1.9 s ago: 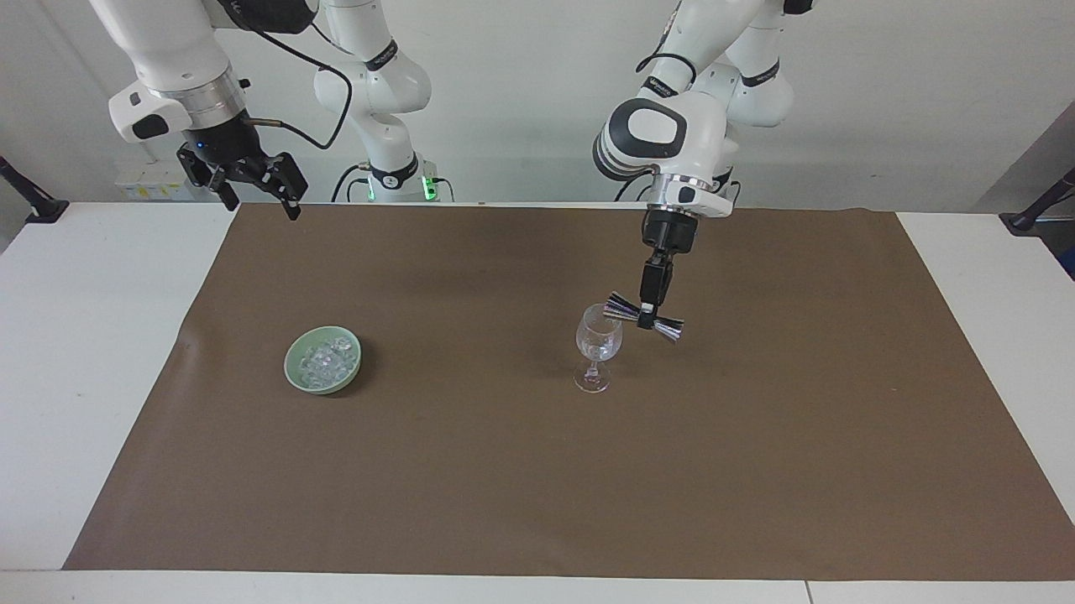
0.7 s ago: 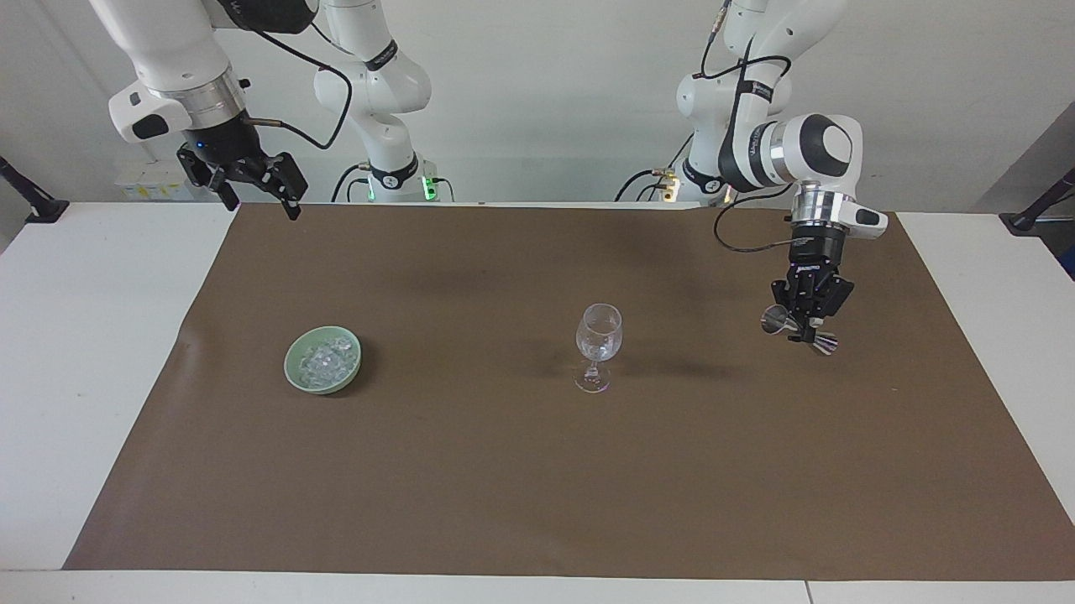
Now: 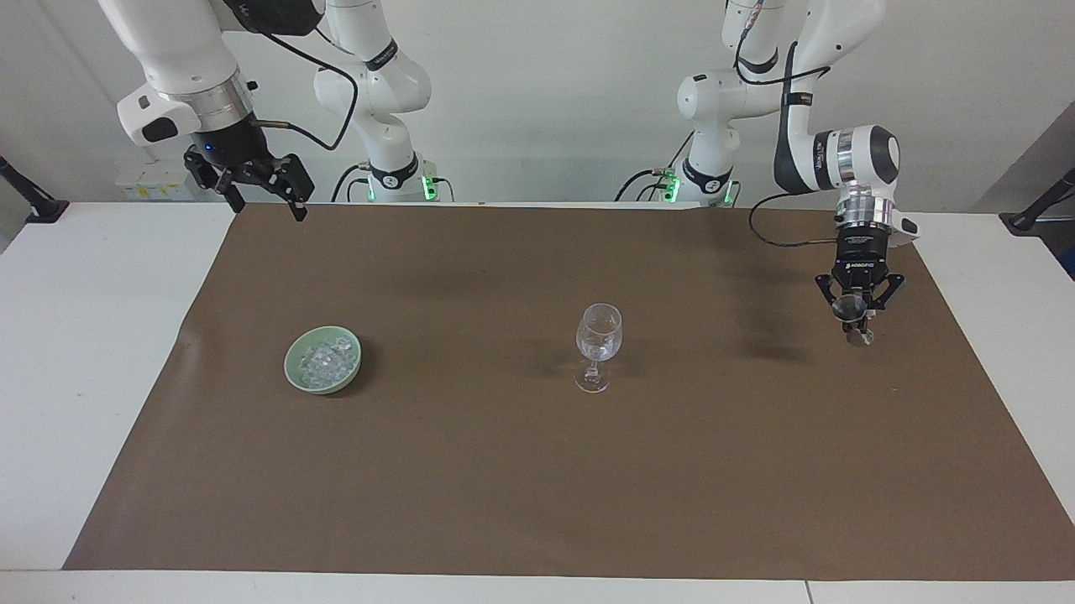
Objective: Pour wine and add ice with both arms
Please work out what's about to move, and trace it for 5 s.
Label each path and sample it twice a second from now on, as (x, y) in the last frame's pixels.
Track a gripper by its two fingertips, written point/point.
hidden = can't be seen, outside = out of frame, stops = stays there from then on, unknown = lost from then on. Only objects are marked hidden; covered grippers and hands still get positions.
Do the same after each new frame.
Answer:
metal jigger: (855, 319) (857, 330) (861, 352) (865, 370) (869, 383) stops
clear ice cube: (319, 357) (319, 357) (319, 357) (319, 357) (319, 357) (319, 357) (319, 357) (319, 357) (319, 357) (315, 346) (352, 319)
robot's left gripper: (864, 332)/(850, 332) (866, 347)/(853, 346) (871, 369)/(858, 367) (873, 389)/(860, 387) (876, 398)/(863, 395) (871, 404)/(859, 402) (872, 405)/(859, 402) (872, 405)/(859, 402) (876, 406)/(856, 401) (883, 406)/(851, 398) (897, 403)/(846, 391)
robot's right gripper: (241, 208)/(299, 216) (253, 245)/(310, 249) (264, 278)/(321, 277) (278, 325)/(333, 317) (295, 352)/(345, 343) (303, 357)/(342, 350) (304, 360)/(335, 354) (313, 359)/(328, 356) (312, 359)/(326, 357) (306, 345)/(321, 345) (354, 316)/(368, 318)

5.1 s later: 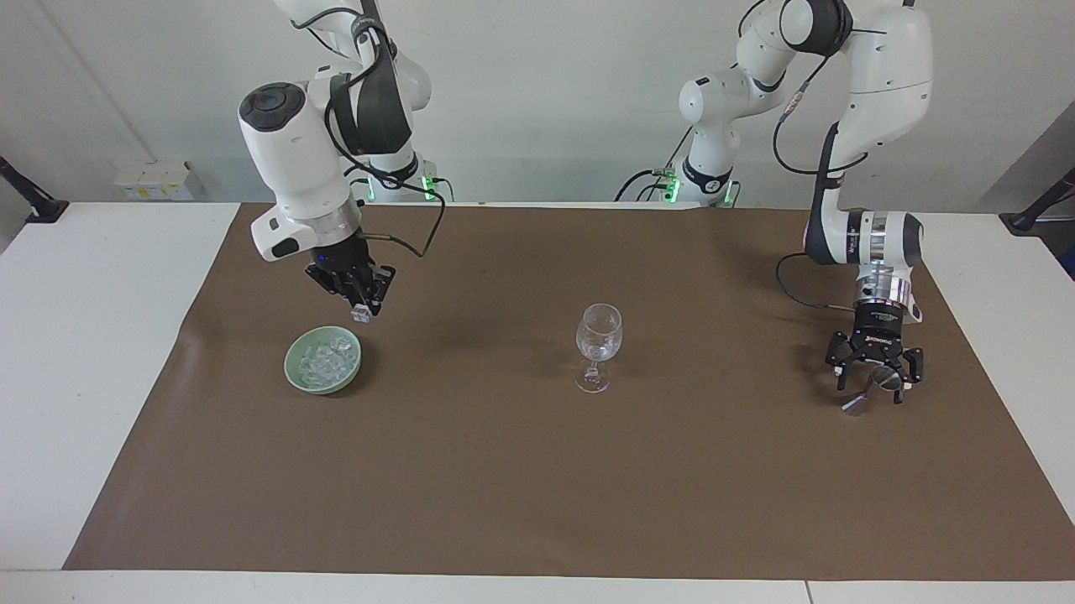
clear ice cube: (361, 314) (403, 280) (486, 269) (565, 275) (594, 292) (605, 304) (604, 311) (600, 346) stops
robot's left gripper: (898, 403)/(846, 391) (909, 399)/(853, 387) (916, 391)/(857, 380) (905, 380)/(843, 368) (883, 370)/(824, 355) (858, 347)/(822, 331) (845, 309)/(855, 289) (820, 268)/(864, 255) (828, 247)/(890, 246) (815, 240)/(875, 243) (818, 240)/(878, 242)
robot's right gripper: (360, 309)/(375, 311) (403, 276)/(417, 279) (486, 267)/(500, 269) (565, 274)/(579, 275) (592, 289)/(606, 290) (604, 303)/(617, 304) (605, 306)/(617, 308) (597, 305)/(625, 308) (562, 311)/(609, 315) (463, 310)/(515, 317) (353, 289)/(410, 301)

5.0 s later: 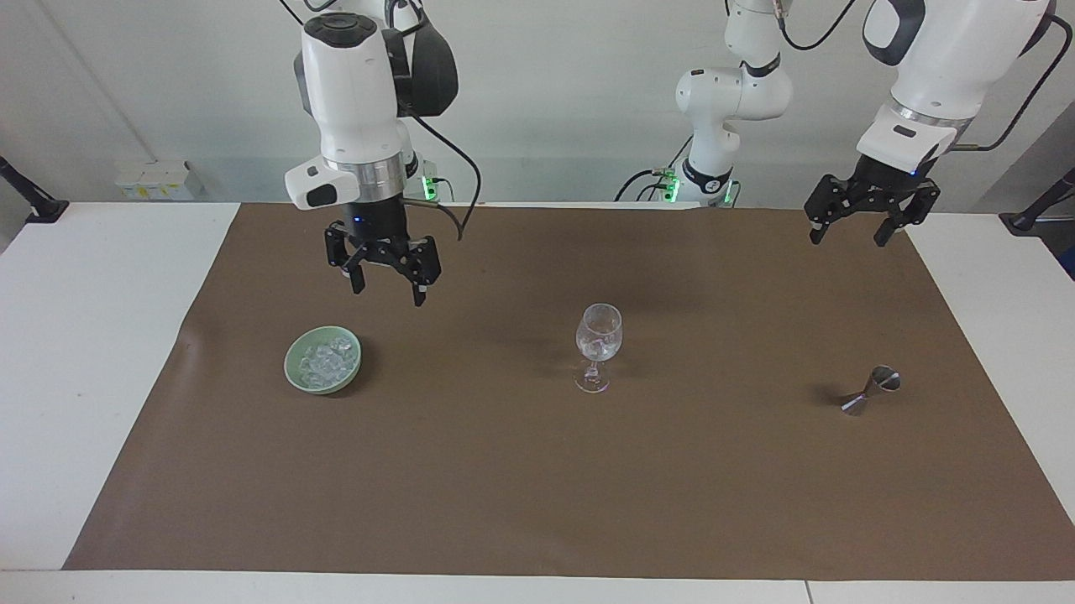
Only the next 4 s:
robot's left gripper: (818, 240)/(877, 242) (829, 237)/(889, 238) (844, 240)/(905, 240) (847, 238)/(907, 238) (850, 235)/(912, 236) (842, 228)/(905, 232) stops
robot's right gripper: (362, 291)/(418, 302) (285, 253)/(342, 265) (229, 225)/(286, 237) (218, 215)/(275, 225) (231, 212)/(289, 220) (238, 211)/(297, 218) stops

